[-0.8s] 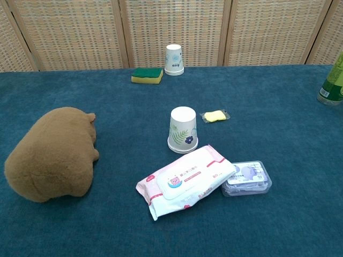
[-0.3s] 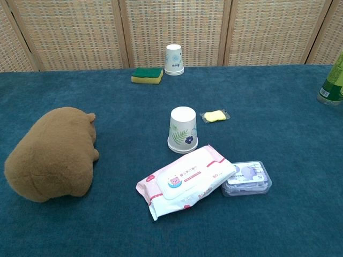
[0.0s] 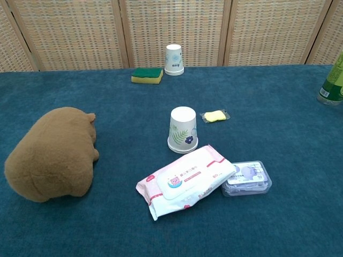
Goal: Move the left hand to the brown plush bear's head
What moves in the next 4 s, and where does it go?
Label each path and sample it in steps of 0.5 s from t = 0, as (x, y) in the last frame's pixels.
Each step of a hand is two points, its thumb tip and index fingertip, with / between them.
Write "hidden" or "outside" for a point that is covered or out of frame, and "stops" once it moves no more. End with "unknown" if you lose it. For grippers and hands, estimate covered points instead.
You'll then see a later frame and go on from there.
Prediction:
black five-fingered robot hand: outside outside (0, 91)/(3, 84) (16, 101)/(21, 94) (39, 120)/(45, 114) (42, 122)/(50, 114) (46, 122)/(54, 114) (50, 120)/(57, 114) (49, 120)/(56, 114)

